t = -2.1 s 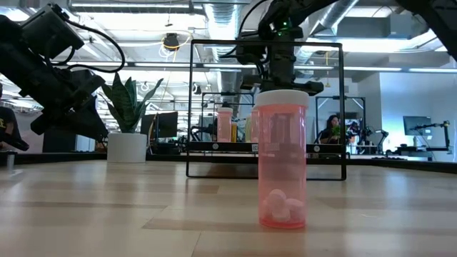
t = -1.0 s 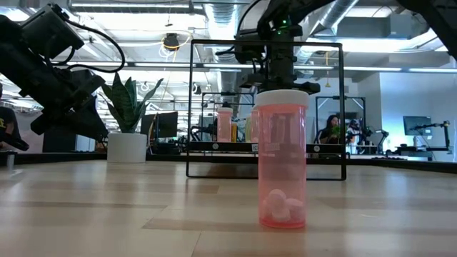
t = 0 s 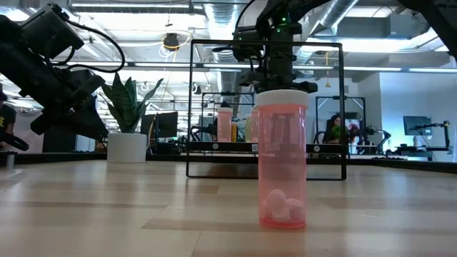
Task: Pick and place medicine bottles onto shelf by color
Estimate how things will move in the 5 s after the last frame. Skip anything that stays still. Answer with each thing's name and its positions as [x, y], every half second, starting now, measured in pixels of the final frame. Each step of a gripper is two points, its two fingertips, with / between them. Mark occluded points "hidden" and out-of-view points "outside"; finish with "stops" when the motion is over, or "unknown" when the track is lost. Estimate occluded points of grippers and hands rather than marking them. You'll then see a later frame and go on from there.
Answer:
clear bottle with red pills: hidden hidden hidden hidden hidden hidden [329, 131] [347, 142] [355, 151] [351, 151] [347, 153]
robot's right gripper: [273, 123]/[283, 124] [273, 123]/[282, 124] [276, 129]/[285, 129] [280, 125]/[289, 125] [284, 124]/[293, 124] [283, 123]/[293, 124] [318, 123]/[328, 122] [351, 137]/[365, 136] [349, 145]/[364, 145] [346, 146]/[362, 146] [340, 148]/[357, 148]

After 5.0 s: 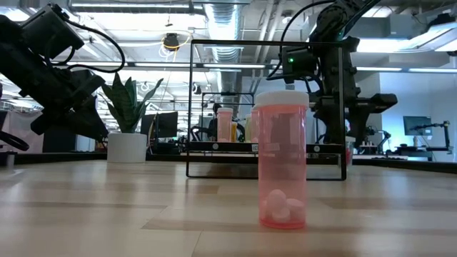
clear bottle with red pills: [347, 153] [346, 154] [346, 154] [346, 154] [350, 154] [350, 154] [349, 154] [339, 145] [325, 135] [309, 128] hidden
robot's right gripper: [340, 148]/[357, 148] [336, 148]/[356, 149] [333, 150]/[359, 149] [332, 150]/[358, 150] [339, 152]/[367, 154] [337, 156]/[363, 159] [339, 155]/[355, 157] [332, 144]/[348, 146] [317, 135]/[329, 135] [303, 124]/[314, 125] [290, 121]/[301, 123]

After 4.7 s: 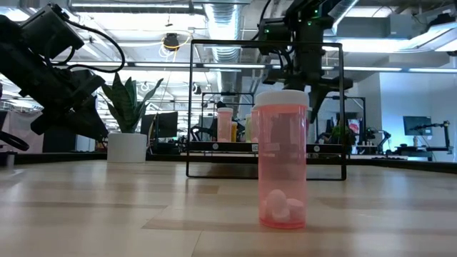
robot's right gripper: [299, 122]/[310, 123] [287, 128]/[298, 129] [273, 130]/[283, 130] [270, 130]/[279, 130] [272, 131]/[282, 132] [273, 135]/[283, 136] [271, 135]/[281, 136] [270, 135]/[287, 136] [267, 132]/[285, 133] [266, 119]/[284, 120] [309, 79]/[326, 78]

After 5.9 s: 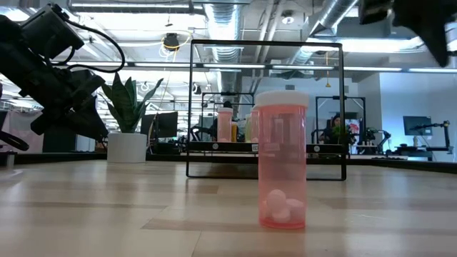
pale yellow pill bottle: hidden hidden hidden hidden hidden hidden hidden hidden [426, 84] [357, 99] [309, 120]
robot's right gripper: [450, 70]/outside outside outside outside outside outside outside [452, 100]/outside [409, 78]/[433, 75] [341, 93]/[356, 93] [299, 112]/[312, 113]

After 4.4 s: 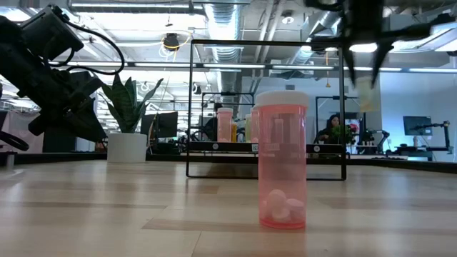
pale yellow pill bottle: [367, 94] [315, 119] [286, 121] [284, 123] [282, 124] [279, 126] [277, 129] stops
robot's right gripper: [357, 89]/[372, 88] [307, 112]/[321, 113] [275, 117]/[288, 118] [279, 121]/[293, 122] [273, 121]/[287, 122] [267, 120]/[281, 121] [267, 126]/[281, 127] [268, 126]/[282, 127] [266, 124]/[292, 126] [271, 108]/[300, 111] [324, 77]/[359, 75]

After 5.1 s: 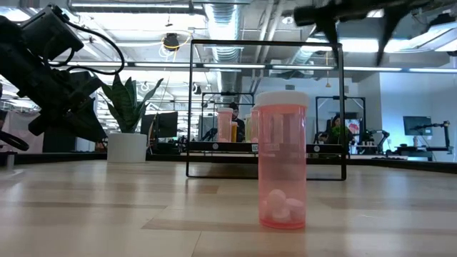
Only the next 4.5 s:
pink pill bottle with white cap: [282, 159] [282, 159] [282, 159] [282, 159] [282, 159] [281, 159] [279, 157] [290, 144] [357, 86] [424, 87]
robot's right gripper: [340, 72]/[379, 69] [398, 49]/outside [343, 63]/[440, 66] [247, 91]/[330, 106] [246, 81]/[343, 105] [231, 149]/[339, 168] [252, 151]/[329, 163] [274, 150]/[328, 158] [332, 85]/[362, 88] [411, 89]/[439, 86]

